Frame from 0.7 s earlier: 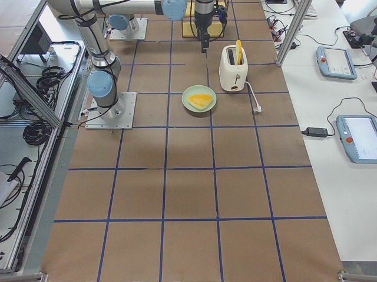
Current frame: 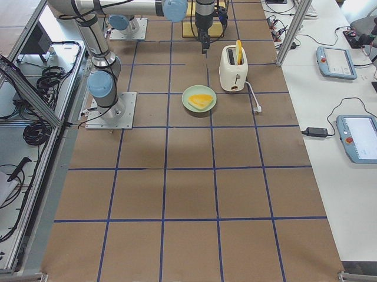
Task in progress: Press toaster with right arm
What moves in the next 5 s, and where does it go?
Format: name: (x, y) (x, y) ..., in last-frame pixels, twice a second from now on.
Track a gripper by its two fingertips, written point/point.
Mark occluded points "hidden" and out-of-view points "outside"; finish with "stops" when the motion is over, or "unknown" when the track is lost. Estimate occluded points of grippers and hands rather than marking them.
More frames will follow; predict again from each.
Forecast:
bread slice: (239, 53) (239, 53) (239, 53) hidden hidden hidden hidden (239, 53) (239, 55) (239, 57) (239, 61)
black robot gripper: (203, 54)/(206, 53) (217, 59)/(219, 59) (230, 65)/(233, 65) (235, 72)/(237, 72) (238, 77)/(240, 77) (240, 79)/(242, 79) (239, 78)/(241, 78) (238, 77)/(240, 77) (238, 79)/(240, 79) (237, 81)/(240, 81) (237, 84)/(240, 84)

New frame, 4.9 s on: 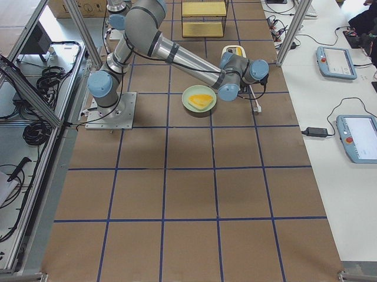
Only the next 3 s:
bread slice: (239, 61) hidden hidden hidden hidden hidden (239, 52)
black robot gripper: (237, 84)/(239, 84) (240, 81)/(242, 81) (242, 79)/(245, 78) (238, 75)/(240, 74) (224, 69)/(226, 68) (211, 63)/(213, 62) (202, 59)/(204, 59)

